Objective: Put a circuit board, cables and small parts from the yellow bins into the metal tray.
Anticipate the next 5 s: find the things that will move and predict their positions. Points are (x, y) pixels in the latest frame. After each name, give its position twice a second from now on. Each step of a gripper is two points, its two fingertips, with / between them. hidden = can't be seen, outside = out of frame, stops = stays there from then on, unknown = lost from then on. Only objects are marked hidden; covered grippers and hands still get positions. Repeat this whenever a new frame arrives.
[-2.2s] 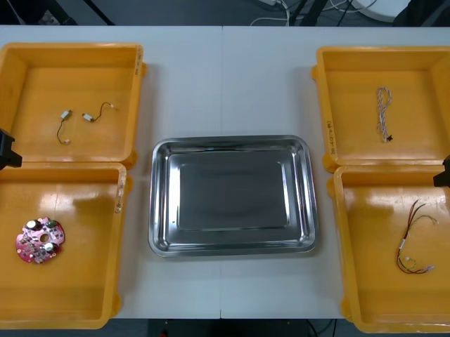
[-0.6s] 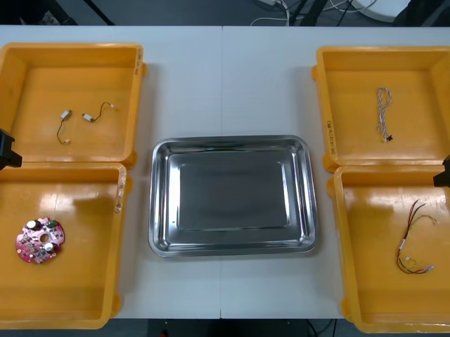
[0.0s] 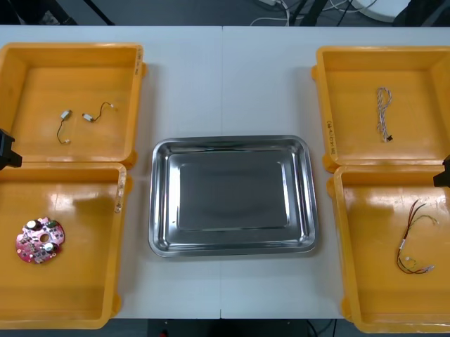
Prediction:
left gripper: (13, 140)/(20, 162) (13, 140)/(20, 162) (13, 140)/(20, 162) (13, 140)/(20, 162) (11, 141)/(18, 164) (8, 145)/(15, 167) (5, 149)/(12, 171) (12, 163)/(22, 180) (19, 178)/(32, 193) (28, 194)/(43, 209) (34, 207)/(49, 221)
right gripper: (435, 182)/(445, 162) (435, 182)/(445, 162) (435, 182)/(445, 162) (437, 180)/(447, 161) (436, 182)/(445, 163) (429, 188)/(439, 169) (422, 195)/(433, 175) (414, 212)/(426, 194) (405, 224)/(419, 208) (398, 230)/(414, 216) (393, 235)/(411, 224)

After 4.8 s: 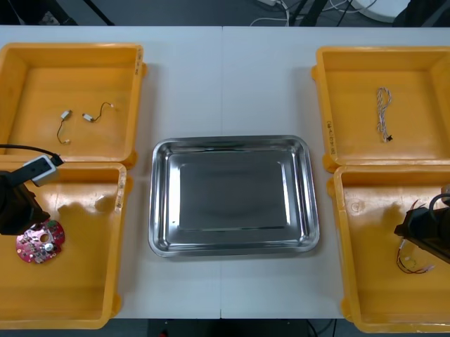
round red circuit board: (40, 240) (40, 240) (40, 240) (40, 240) (41, 242) (43, 243) (41, 242) (29, 229) (28, 208) (58, 201) (112, 199)
red, black and yellow wire harness: (413, 240) (413, 240) (413, 241) (413, 241) (414, 239) (419, 235) (432, 221) (444, 191) (441, 164) (435, 145) (411, 140)
left gripper: (32, 203)/(48, 218) (36, 213)/(52, 226) (37, 220)/(53, 234) (38, 225)/(53, 238) (40, 228)/(51, 238) (42, 230)/(49, 237) (40, 229)/(46, 236) (28, 216)/(34, 223) (27, 195)/(33, 201) (58, 185)/(64, 192) (110, 184)/(116, 190)
right gripper: (395, 232)/(412, 220) (389, 238)/(410, 230) (392, 239)/(410, 234) (398, 239)/(409, 236) (403, 237)/(408, 236) (410, 232)/(415, 231) (427, 217)/(432, 216) (440, 190)/(445, 188) (441, 170)/(446, 167) (440, 161)/(446, 156) (417, 152)/(423, 147)

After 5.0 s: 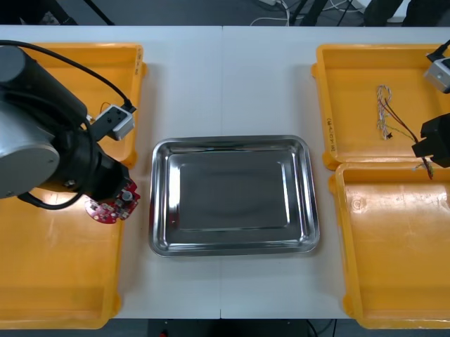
round red circuit board: (112, 199) (161, 212) (182, 219) (192, 222) stops
red, black and yellow wire harness: (411, 140) (387, 147) (381, 155) (378, 160) (376, 162) (375, 163) (369, 165) (339, 176) (296, 191) (270, 207) (264, 219)
left gripper: (110, 184)/(116, 190) (159, 198)/(165, 204) (180, 206)/(186, 212) (190, 210)/(196, 216) (191, 210)/(199, 218) (189, 206)/(206, 221) (188, 199)/(208, 216) (181, 176)/(200, 193) (152, 144)/(166, 161) (111, 125)/(125, 142) (80, 119)/(94, 135)
right gripper: (417, 152)/(423, 147) (394, 159)/(399, 154) (391, 167)/(396, 162) (388, 171)/(393, 167) (387, 174)/(392, 169) (387, 174)/(392, 169) (381, 176)/(386, 171) (352, 186)/(357, 181) (306, 198)/(309, 192) (280, 212)/(283, 207) (273, 225)/(276, 219)

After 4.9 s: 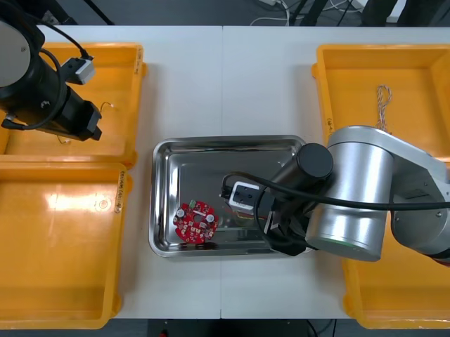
left gripper: (83, 120)/(98, 137) (66, 112)/(81, 128) (59, 110)/(73, 124) (57, 108)/(70, 120) (56, 109)/(68, 120) (58, 112)/(69, 122) (62, 113)/(72, 122) (66, 114)/(72, 121) (69, 117)/(74, 122) (66, 115)/(71, 120) (73, 110)/(78, 115)
right gripper: (273, 225)/(276, 219) (274, 225)/(277, 219) (274, 228)/(277, 221) (271, 234)/(278, 222) (277, 225)/(285, 209) (298, 177)/(307, 160) (342, 125)/(351, 108) (387, 99)/(393, 79) (410, 90)/(413, 68) (404, 95)/(407, 73) (392, 103)/(399, 85)

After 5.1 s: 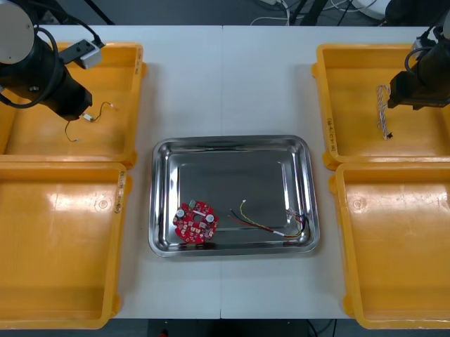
twisted blue and white cable: (384, 112) (384, 112) (384, 112) (384, 112) (382, 113) (382, 112) (400, 100) (418, 89) (386, 81) (329, 110) (285, 151)
small white connector with short wire: (72, 122) (114, 137) (155, 151) (189, 166) (192, 180) (193, 182) hidden hidden (186, 181) stops
left gripper: (75, 109)/(79, 114) (115, 124)/(120, 129) (155, 138)/(160, 143) (188, 153)/(194, 158) (189, 166)/(195, 171) (189, 169)/(195, 174) (186, 167)/(197, 176) (183, 166)/(200, 178) (177, 150)/(194, 162) (148, 118)/(166, 126) (120, 102)/(141, 104)
right gripper: (390, 105)/(398, 88) (384, 108)/(394, 94) (378, 110)/(390, 101) (374, 112)/(387, 107) (378, 110)/(383, 108) (378, 109)/(383, 107) (394, 97)/(400, 93) (411, 84)/(416, 80) (380, 76)/(385, 71) (323, 108)/(328, 103) (284, 154)/(287, 148)

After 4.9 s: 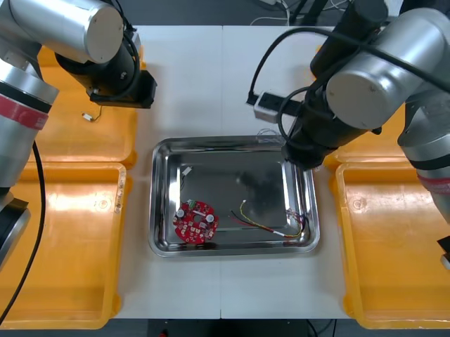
twisted blue and white cable: (290, 148) (266, 162) (265, 164) (265, 165) (264, 164) stops
small white connector with short wire: (97, 113) (97, 113) (97, 113) (97, 113) (97, 113) (97, 113) (98, 114) (99, 115) (99, 111) (98, 96) (123, 91)
left gripper: (128, 102)/(148, 104) (87, 104)/(113, 103) (75, 107)/(100, 102) (69, 110)/(93, 102) (73, 116)/(95, 105) (77, 122)/(97, 107) (83, 123)/(96, 112) (86, 122)/(95, 115) (86, 117)/(94, 112) (81, 99)/(91, 95) (105, 91)/(117, 88)
right gripper: (288, 151)/(291, 145) (269, 166)/(271, 160) (267, 168)/(270, 163) (266, 171)/(270, 163) (266, 173)/(271, 161) (266, 176)/(271, 159) (282, 168)/(287, 151) (308, 157)/(313, 139) (351, 142)/(356, 123) (392, 147)/(397, 126) (406, 145)/(411, 122)

